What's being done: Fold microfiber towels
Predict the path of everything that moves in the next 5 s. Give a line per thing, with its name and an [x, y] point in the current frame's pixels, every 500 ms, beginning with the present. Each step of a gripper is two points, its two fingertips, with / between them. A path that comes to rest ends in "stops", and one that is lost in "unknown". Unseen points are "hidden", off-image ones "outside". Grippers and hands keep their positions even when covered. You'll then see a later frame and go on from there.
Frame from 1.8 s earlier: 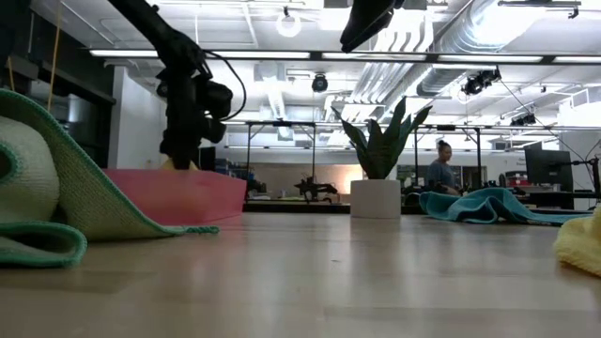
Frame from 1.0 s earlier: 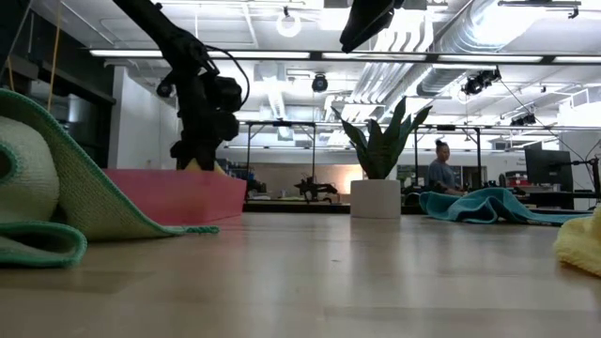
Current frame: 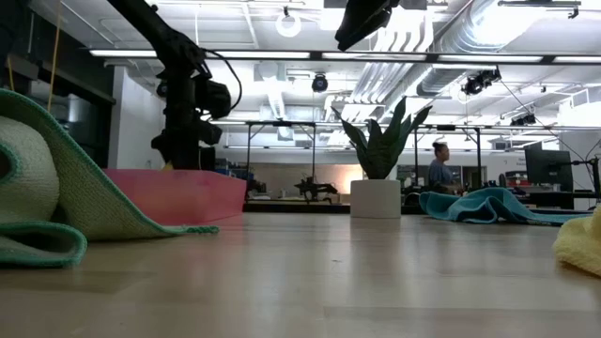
robot's left gripper: [175, 181]/[179, 181] [203, 144]/[208, 139] [196, 186]/[196, 186] [191, 206]/[191, 206] [206, 209]/[206, 209] [188, 211]/[188, 211] [207, 178]/[207, 178] [223, 37]/[223, 37] outside stops
robot's right gripper: [338, 42]/[341, 50] [339, 43]/[341, 50] [339, 43]/[341, 50] [338, 43]/[341, 51] [338, 43]/[341, 51] [338, 43]/[341, 51] [339, 44]/[341, 50] [377, 62]/[379, 67] [396, 57]/[401, 71] [391, 51]/[396, 65] [428, 118]/[438, 121]

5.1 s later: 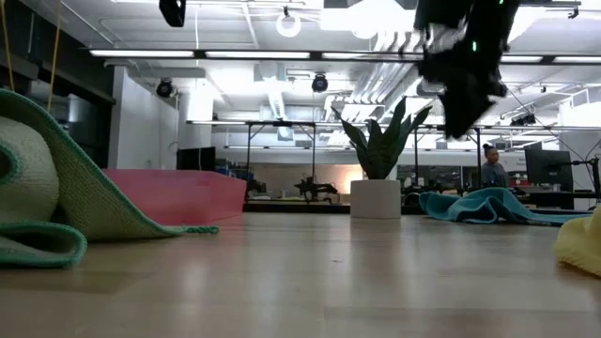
teal microfiber towel: [490, 207] [490, 207] [489, 207] [487, 207] [453, 192] [406, 180] [379, 180] [357, 181] [347, 180] stops
robot's left gripper: outside outside outside outside outside [251, 26]/[251, 21] [300, 54]/[304, 36] [316, 65]/[328, 59] [303, 78]/[317, 77] [294, 77]/[310, 78] [313, 64]/[322, 61]
robot's right gripper: [450, 144]/[459, 142] [472, 202]/[468, 194] [466, 211]/[461, 201] [462, 200]/[462, 200] [431, 119]/[431, 119] [377, 70]/[377, 70] [354, 77]/[354, 77] [327, 82]/[327, 82] [320, 74]/[320, 74] stops

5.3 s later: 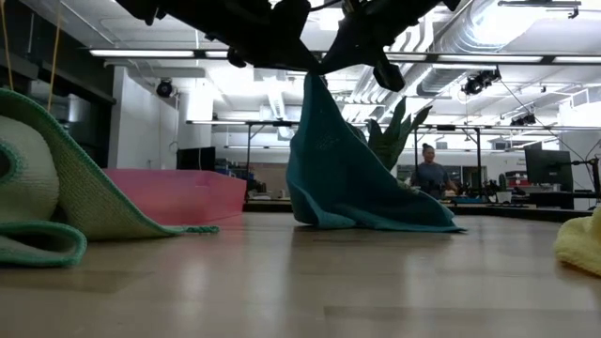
teal microfiber towel: [345, 178] [345, 177] [337, 180] [328, 184] [326, 186] [326, 187] [326, 187] [335, 182] [335, 148] [346, 115] [366, 101]
robot's left gripper: [311, 68]/[318, 67] [313, 68]/[313, 68] [298, 74]/[298, 74] [295, 89]/[295, 89] [295, 91]/[295, 91] [294, 93]/[294, 93] [293, 96]/[293, 96] [292, 97]/[292, 97] [275, 53]/[275, 53] [269, 26]/[269, 26] [269, 15]/[269, 15]
robot's right gripper: [319, 73]/[319, 73] [319, 73]/[319, 73] [348, 67]/[352, 73] [449, 160]/[450, 167] [444, 190]/[441, 187] [437, 211]/[433, 202] [446, 217]/[444, 210] [448, 183]/[447, 183] [422, 81]/[422, 81] [440, 25]/[440, 25] [474, 25]/[474, 25]

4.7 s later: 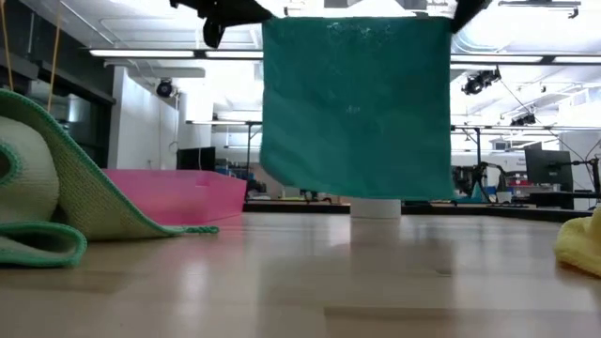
teal microfiber towel: [358, 106] [372, 98] [432, 89] [413, 165] [404, 191] [398, 197] [398, 196] [405, 195] [411, 196] [407, 201] [408, 201]
robot's left gripper: [270, 18]/[270, 18] outside outside [294, 100]/[294, 100] [296, 149]/[296, 149] [294, 160]/[294, 160] [298, 157]/[298, 157] [301, 163]/[301, 163] [290, 172]/[290, 172] [286, 177]/[286, 177] [287, 179]/[287, 179]
robot's right gripper: [453, 32]/[453, 32] [500, 1]/[500, 1] outside [538, 101]/[538, 101] [523, 151]/[523, 151] [495, 164]/[495, 164] [487, 163]/[487, 163] [515, 164]/[515, 164] [531, 163]/[531, 163] [531, 181]/[531, 181] [532, 181]/[532, 181]

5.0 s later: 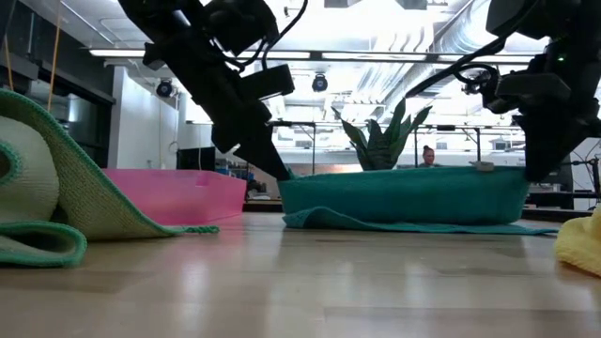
teal microfiber towel: [408, 201] [417, 213] [420, 218] [420, 218] [418, 217] [416, 220] stops
robot's left gripper: [287, 179]/[287, 179] [281, 182]/[281, 185] [295, 151]/[294, 152] [302, 196]/[302, 196] [302, 193]/[302, 193] [271, 179]/[271, 179] [307, 183]/[307, 183] [301, 226]/[301, 226] [288, 147]/[288, 147] outside outside
robot's right gripper: [532, 181]/[532, 181] [528, 174]/[537, 177] [531, 164]/[536, 167] [520, 174]/[520, 174] [519, 173]/[519, 173] [516, 173]/[516, 173] [501, 169]/[501, 169] [497, 167]/[497, 167] [515, 181]/[517, 182] [494, 207]/[525, 217] [488, 225]/[523, 233]

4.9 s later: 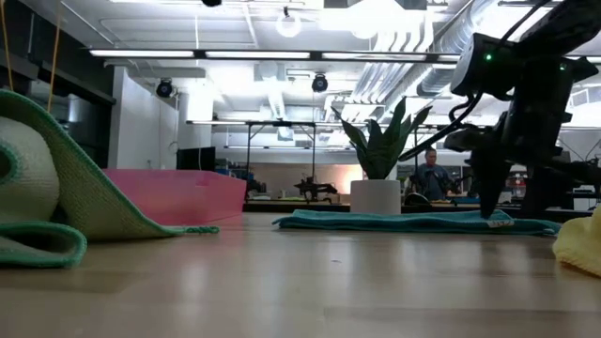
teal microfiber towel: [419, 223] [419, 223] [455, 222] [458, 210] [461, 198] [450, 199] [434, 204] [419, 209] [417, 212] stops
robot's right gripper: [488, 223]/[522, 232] [506, 229]/[516, 232] [541, 221]/[541, 221] [512, 143]/[512, 143] [474, 143]/[474, 143] [414, 163]/[414, 163] [383, 181]/[383, 181] [381, 181]/[381, 181] [372, 172]/[391, 183] [425, 163]/[449, 171] [451, 214]/[477, 224]

